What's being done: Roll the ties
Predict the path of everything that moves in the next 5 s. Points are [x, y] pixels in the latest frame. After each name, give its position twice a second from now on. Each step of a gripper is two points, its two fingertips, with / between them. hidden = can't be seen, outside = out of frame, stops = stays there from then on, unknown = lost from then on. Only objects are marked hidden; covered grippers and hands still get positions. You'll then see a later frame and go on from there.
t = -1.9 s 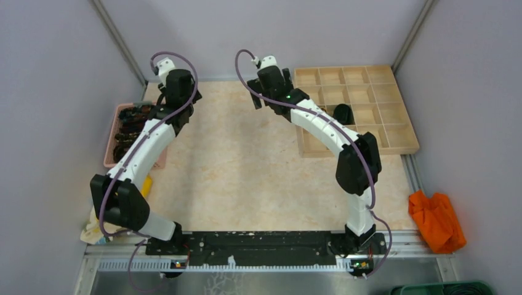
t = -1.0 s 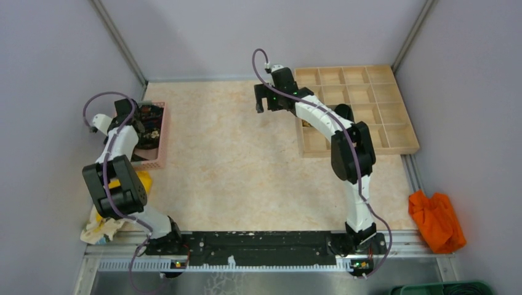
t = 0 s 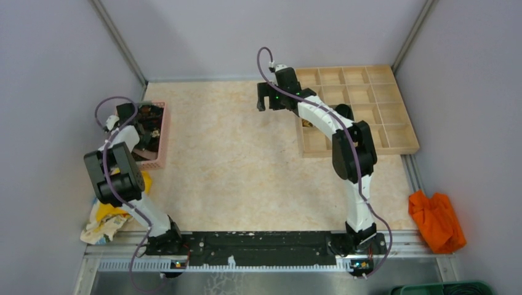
brown patterned tie: [136, 148] [164, 127] [205, 119] [249, 132] [224, 142] [191, 159] [206, 175] [223, 179] [229, 179] stops
robot's left gripper: [145, 144]/[145, 144] [166, 110]/[166, 110] [210, 90]/[210, 90] [252, 102]/[252, 102] [188, 92]/[188, 92] [178, 92]/[178, 92] [245, 148]/[245, 148] [269, 157]/[270, 157] [268, 169]/[282, 172] [242, 153]/[247, 153] [208, 159]/[216, 156]
robot's right gripper: [258, 107]/[277, 104] [263, 112]/[283, 111] [288, 106]/[311, 106] [299, 107]/[324, 107] [295, 114]/[318, 113] [293, 119]/[316, 117] [298, 124]/[322, 124] [302, 122]/[327, 123] [297, 116]/[322, 116] [277, 128]/[300, 123] [253, 165]/[270, 149]

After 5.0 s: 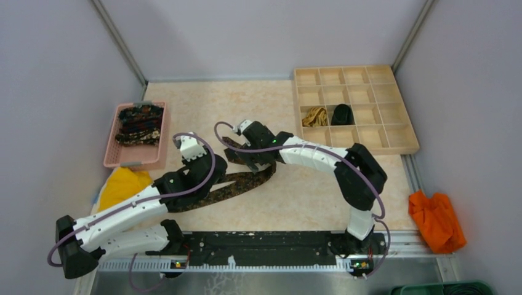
brown patterned tie: [230, 179] [230, 179] [230, 179] [257, 164] [285, 150] [291, 148] [297, 145] [290, 167] [283, 192] [286, 201] [282, 205]
robot's left gripper: [208, 159]/[216, 156] [202, 164]/[212, 160] [201, 164]/[210, 160] [207, 163]/[216, 160] [230, 148]/[241, 147] [275, 147]/[284, 148] [317, 156]/[323, 160] [299, 221]/[297, 222] [285, 232]/[283, 233] [278, 237]/[276, 238] [272, 242]/[270, 243]
robot's right gripper: [253, 166]/[270, 149] [254, 163]/[267, 146] [253, 150]/[254, 149] [274, 126]/[274, 125] [291, 108]/[292, 108] [307, 101]/[307, 101] [305, 89]/[305, 88] [314, 90]/[315, 90] [339, 122]/[339, 122] [335, 152]/[336, 152] [313, 173]/[313, 173]

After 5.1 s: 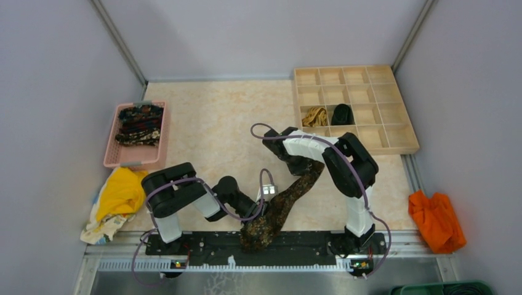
brown patterned tie: [281, 205] [281, 202] [285, 199] [292, 195] [300, 191] [305, 188] [304, 188] [300, 187] [292, 187] stops
robot's left gripper: [271, 243]/[269, 244] [277, 234]/[274, 238] [277, 228]/[277, 231] [274, 212]/[275, 213] [273, 208]/[274, 208] [271, 239]/[271, 239] [270, 233]/[270, 233] [245, 197]/[245, 197] [204, 195]/[204, 195] [197, 196]/[197, 196] [203, 191]/[203, 191]
robot's right gripper: [308, 174]/[308, 174] [283, 169]/[295, 162] [289, 164]/[303, 158] [301, 172]/[301, 171] [329, 168]/[330, 169] [340, 169]/[340, 170] [333, 157]/[334, 157] [329, 156]/[330, 156] [312, 148]/[323, 149] [307, 141]/[311, 142] [315, 142]/[316, 143]

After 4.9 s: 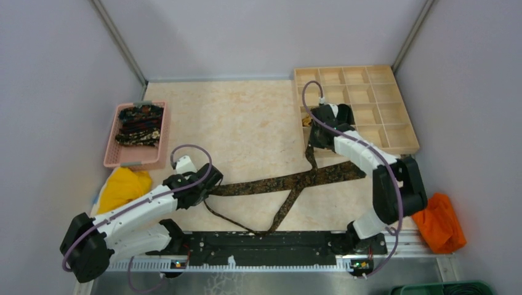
robot's left gripper: [201, 192]/[201, 192] [214, 182]/[214, 182] [212, 178]/[212, 178] [208, 175]/[208, 175] [182, 130]/[182, 130] [152, 111]/[152, 110] [146, 118]/[147, 117] [145, 120]/[146, 119] stops
robot's right gripper: [312, 143]/[313, 143] [340, 167]/[341, 167] [355, 177]/[357, 178] [342, 155]/[358, 161] [265, 176]/[278, 169] [227, 216]/[236, 202] [231, 225]/[233, 221] [216, 213]/[216, 212] [213, 193]/[213, 192] [221, 191]/[221, 190] [213, 177]/[213, 177]

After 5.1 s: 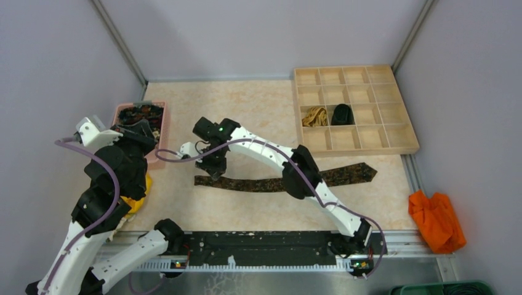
brown patterned tie: [290, 182] [290, 177] [290, 177] [290, 177] [290, 176] [292, 175] [306, 177] [321, 176] stops
robot's left gripper: [143, 122]/[144, 120] [142, 122]/[144, 121] [152, 121]/[154, 119] [222, 126]/[222, 126] [238, 146]/[238, 146] [249, 159]/[249, 159] [272, 182]/[272, 182] [273, 184]/[273, 184] [228, 183]/[228, 183] [226, 194]/[226, 194] [220, 192]/[220, 192]
robot's right gripper: [215, 180]/[215, 179] [213, 182]/[216, 169] [221, 165]/[228, 150] [279, 162]/[279, 162] [277, 182]/[278, 182] [290, 181]/[290, 181] [319, 180]/[319, 180] [331, 179]/[331, 180] [285, 190]/[285, 190] [267, 206]/[267, 206] [261, 203]/[261, 203]

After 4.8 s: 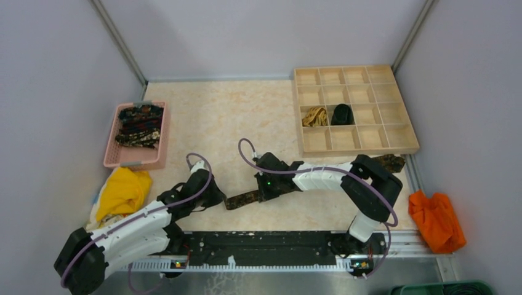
robot's left gripper: [225, 196]/[225, 196] [195, 166]/[195, 166] [153, 157]/[153, 157] [147, 162]/[147, 162] [149, 163]/[149, 163] [186, 156]/[186, 156] [210, 153]/[210, 153] [223, 159]/[223, 159] [231, 169]/[231, 169] [245, 181]/[245, 181] [245, 192]/[245, 192]
robot's right gripper: [259, 201]/[260, 201] [237, 200]/[247, 194] [220, 204]/[230, 197] [225, 208]/[230, 204] [221, 206]/[222, 205] [227, 206]/[227, 205] [249, 195]/[249, 195] [258, 198]/[263, 196] [256, 195]/[258, 193] [254, 216]/[254, 216] [245, 209]/[245, 209]

